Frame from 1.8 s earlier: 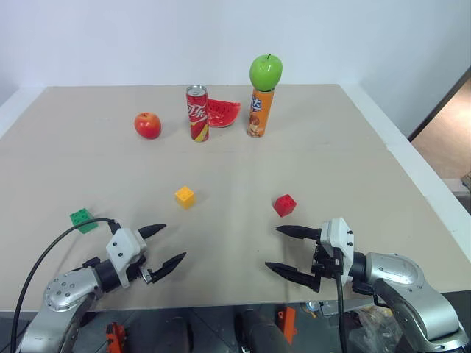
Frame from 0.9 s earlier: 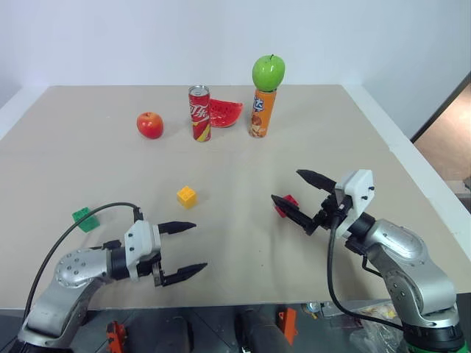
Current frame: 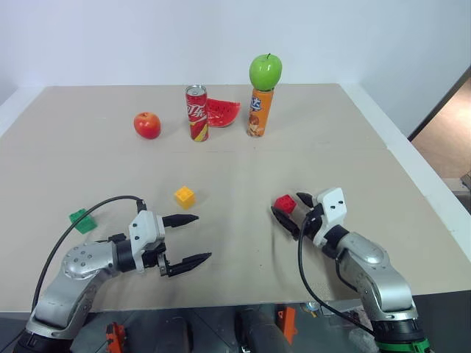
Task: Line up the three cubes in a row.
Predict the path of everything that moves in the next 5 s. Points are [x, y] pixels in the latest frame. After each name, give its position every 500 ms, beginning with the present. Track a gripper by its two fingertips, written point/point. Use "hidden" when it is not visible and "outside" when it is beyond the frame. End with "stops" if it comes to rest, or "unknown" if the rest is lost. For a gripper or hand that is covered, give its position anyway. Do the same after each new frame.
red cube: [285, 205] [278, 200] [245, 210] [247, 216] stops
green cube: [83, 221] [83, 221] [83, 221] [83, 221] [83, 221] [83, 221] [83, 221] [83, 220] [83, 220] [127, 217] [193, 214]
left gripper: [199, 217]/[212, 253] [198, 217]/[212, 252] [189, 224]/[204, 257] [185, 226]/[202, 260] [160, 207]/[183, 234] [95, 213]/[129, 215] [58, 219]/[98, 206] [64, 222]/[101, 209] [71, 223]/[96, 214] [119, 217]/[134, 219] [188, 209]/[197, 223]
right gripper: [296, 193]/[271, 207] [284, 193]/[267, 204] [244, 200]/[240, 218] [245, 205]/[243, 224] [249, 181]/[247, 212] [243, 172]/[238, 206] [235, 174]/[231, 212] [224, 188]/[228, 229] [224, 188]/[227, 228] [227, 187]/[229, 227] [232, 186]/[233, 226]

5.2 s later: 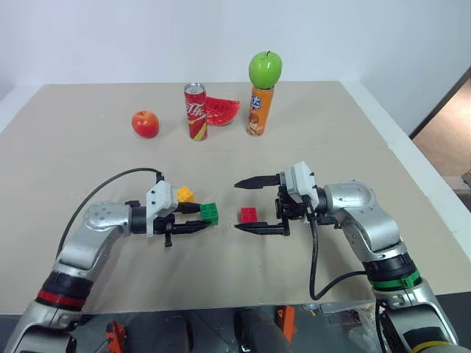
left gripper: [205, 207]/[212, 223] [209, 209]/[214, 224] [210, 211]/[213, 231] [208, 207]/[210, 240] [193, 215]/[199, 251] [169, 195]/[188, 216] [152, 178]/[180, 188] [158, 183]/[189, 191] [163, 188]/[197, 193] [163, 188]/[195, 194] [171, 190]/[193, 193]
right gripper: [234, 185]/[235, 226] [239, 189]/[239, 228] [241, 190]/[240, 229] [241, 190]/[239, 229] [240, 188]/[238, 227] [241, 189]/[240, 228] [243, 190]/[242, 229] [243, 186]/[240, 225] stops

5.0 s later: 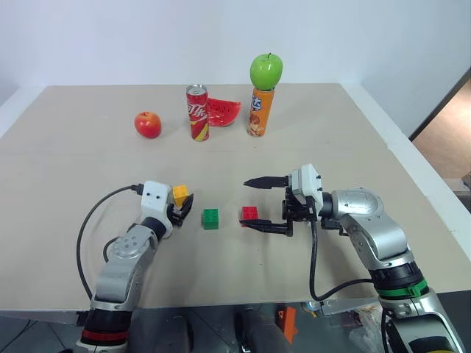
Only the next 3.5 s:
yellow cube: [180, 196] [179, 195] [171, 199] [167, 209] [167, 214] stops
left gripper: [171, 190]/[193, 193] [171, 190]/[192, 192] [163, 192]/[186, 197] [159, 200]/[183, 208] [159, 206]/[183, 214] [161, 206]/[185, 216] [163, 202]/[190, 218] [166, 198]/[190, 217]

